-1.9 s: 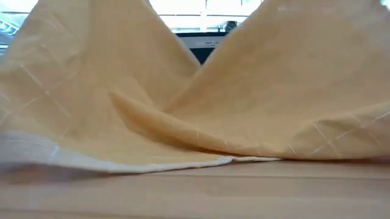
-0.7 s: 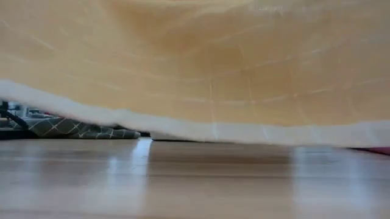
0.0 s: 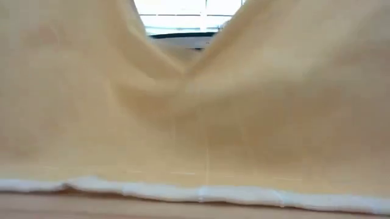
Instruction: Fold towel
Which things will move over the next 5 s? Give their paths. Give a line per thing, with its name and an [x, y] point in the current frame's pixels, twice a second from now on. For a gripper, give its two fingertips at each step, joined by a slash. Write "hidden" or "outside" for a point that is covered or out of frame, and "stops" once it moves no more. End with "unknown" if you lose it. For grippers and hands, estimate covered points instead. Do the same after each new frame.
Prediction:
yellow checked towel: [195, 103] [214, 126] [225, 140] [225, 142] [225, 143] [223, 149] [216, 156] [210, 158] [210, 158] [210, 158] [204, 164]
robot's left gripper: outside [114, 4]/[111, 8] outside [171, 86]/[149, 83] [211, 131]/[192, 133] [237, 149]/[222, 153] [252, 159]/[238, 163] [280, 143]/[272, 145] [269, 135]/[262, 136] [187, 103]/[170, 104] [110, 102]/[80, 99]
robot's right gripper: outside outside outside [279, 3]/[279, 3] [297, 11]/[297, 11] [308, 14]/[307, 17] [292, 1]/[293, 10] [318, 6]/[308, 20] [326, 52]/[308, 59] [256, 138]/[248, 124] [313, 201]/[274, 176]

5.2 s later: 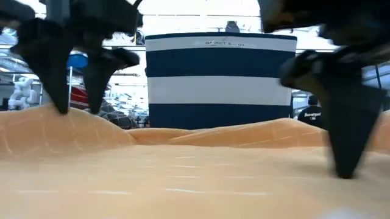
robot's left gripper: [95, 114]/[65, 114] [83, 120]/[56, 126] [113, 130]/[87, 132] [144, 119]/[119, 118] [62, 130]/[23, 131] [93, 126]/[67, 130] [140, 128]/[123, 132] [166, 72]/[157, 71] [102, 81]/[86, 79] [64, 94]/[42, 88] outside
robot's right gripper: outside/[352, 183] [384, 149]/[333, 138] [286, 138]/[265, 132] [219, 143]/[215, 136] [302, 176]/[283, 158] [294, 181]/[272, 168] [207, 127]/[202, 128] [153, 114]/[161, 113] [147, 125]/[155, 121] stops

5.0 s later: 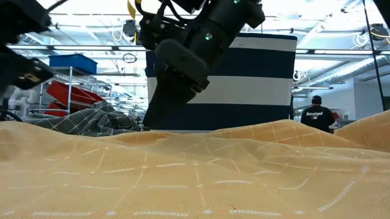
robot's left gripper: outside outside outside outside outside [56, 125]/[40, 126] [73, 138]/[62, 142] [75, 145]/[67, 150] [87, 136]/[83, 140] [110, 120]/[104, 121] [118, 137]/[110, 139]
robot's right gripper: [145, 125]/[153, 122] [142, 121]/[150, 119] [156, 137]/[163, 132] [171, 155]/[175, 146] [171, 146]/[175, 139] [149, 132]/[155, 126] [155, 137]/[156, 129] [183, 146]/[181, 134] [197, 130]/[195, 119] [279, 139]/[265, 125] outside

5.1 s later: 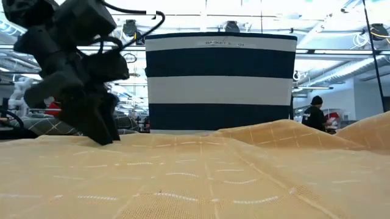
yellow checked towel: [195, 173] [197, 173] [197, 173] [197, 173] [197, 173] [197, 172] [197, 169] [193, 165] [187, 159] [180, 153] [176, 151]
robot's left gripper: [118, 144]/[110, 146] [118, 152]/[109, 157] [112, 156]/[101, 161] [104, 160]/[92, 165] [104, 160]/[92, 165] [104, 160]/[92, 165] [123, 129]/[110, 129] [164, 60]/[147, 41] [183, 20]/outside [189, 40]/[182, 13] [193, 44]/[194, 22]
robot's right gripper: outside outside outside outside outside outside outside outside [246, 13]/[246, 13] [192, 16]/[192, 16] [189, 25]/[189, 25]

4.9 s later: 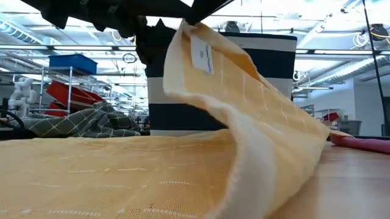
yellow checked towel: [177, 152] [174, 149] [174, 148] [174, 146] [174, 144] [173, 142] [171, 141] stops
robot's left gripper: [193, 41]/[192, 16] [188, 53]/[188, 46] [181, 45]/[181, 45] [181, 39]/[181, 39] [182, 32]/[181, 31] [183, 17]/[183, 16] [179, 22]/[179, 22] [169, 39]/[160, 29] [170, 42]/[158, 41] [169, 32]/[164, 35] [173, 11]/[171, 13]
robot's right gripper: [190, 23]/[190, 23] [189, 23]/[189, 22] [231, 34]/[233, 31] [248, 52]/[246, 43] [228, 53]/[230, 45] [214, 54]/[218, 46] [213, 53]/[214, 51] [222, 49]/[222, 49] [236, 16]/[236, 16] [217, 33]/[217, 33] [206, 38]/[206, 38]

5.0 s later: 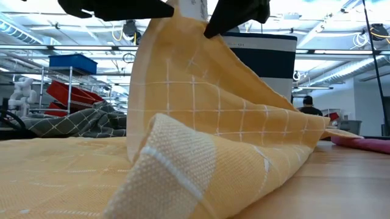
yellow checked towel: [171, 139] [171, 141] [170, 141] [170, 142] [170, 142] [170, 142] [170, 143] [170, 143] [169, 140] [167, 132] [165, 125]
robot's left gripper: [173, 11]/[171, 13] [174, 16]/[173, 17] [173, 23]/[173, 25] [173, 23]/[173, 24] [168, 15]/[168, 15] [167, 18]/[167, 18] [168, 25]/[168, 25] [170, 25]/[170, 25] [168, 24]/[168, 24] outside outside
robot's right gripper: [206, 38]/[206, 38] [202, 42]/[202, 42] [202, 45]/[202, 45] [203, 46]/[203, 46] [230, 55]/[232, 54] [321, 107]/[317, 96] [360, 140]/[355, 126] [347, 143]/[346, 131] [338, 117]/[338, 117] [284, 43]/[284, 43] [251, 24]/[251, 24]

